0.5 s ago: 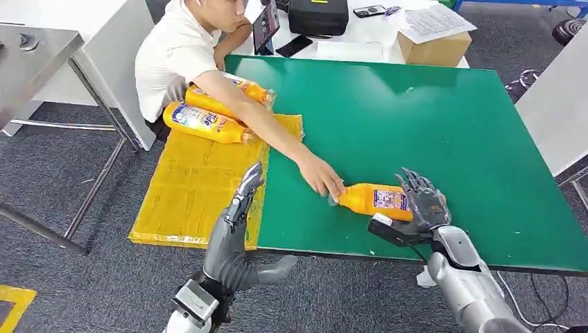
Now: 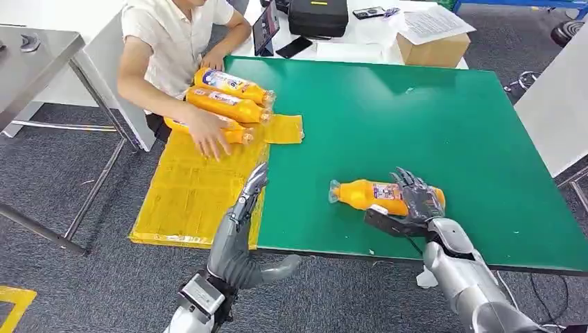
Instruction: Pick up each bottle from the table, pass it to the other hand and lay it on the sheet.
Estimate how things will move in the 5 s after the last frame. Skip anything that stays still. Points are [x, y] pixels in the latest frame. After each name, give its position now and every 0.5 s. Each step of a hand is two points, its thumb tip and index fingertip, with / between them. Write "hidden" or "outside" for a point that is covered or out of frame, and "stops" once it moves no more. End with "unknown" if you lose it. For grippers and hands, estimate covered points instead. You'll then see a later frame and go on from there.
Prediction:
orange detergent bottle: [388, 197] [388, 198] [389, 199] [367, 199] [339, 199] [311, 199] [293, 205] [283, 208] [268, 208] [261, 209] [258, 209]
orange detergent bottle: [208, 126] [215, 125] [222, 124] stops
left robot hand: [300, 258]/[265, 164] [299, 261]/[264, 167] [298, 263]/[264, 170] [298, 259]/[267, 178] [299, 254]/[271, 188] [300, 248]/[275, 197] [298, 241]/[264, 195] [296, 234]/[257, 191] [291, 223]/[255, 183] [289, 222]/[252, 183] [268, 230]/[258, 184]
right robot hand: [382, 218]/[391, 173] [388, 219]/[399, 178] [393, 221]/[406, 182] [374, 226]/[385, 186] [349, 232]/[355, 189] [324, 238]/[326, 192] [303, 246]/[308, 203] [292, 251]/[300, 207] [284, 250]/[292, 204] [277, 258]/[282, 197] [277, 258]/[281, 188]
human hand on the left: [228, 124]/[229, 153] [230, 105]/[235, 124] [233, 85]/[241, 96] [229, 88]/[237, 98] [224, 97]/[229, 108] [220, 106]/[221, 119] [218, 64]/[227, 69] [226, 41]/[239, 44] stops
human hand on the right: [201, 67]/[211, 71] [202, 67]/[211, 71] [202, 67]/[211, 72] [202, 68]/[210, 73] [202, 70]/[209, 74] [201, 71]/[208, 75] [197, 54]/[202, 60] [213, 47]/[218, 53] [216, 45]/[221, 51] stops

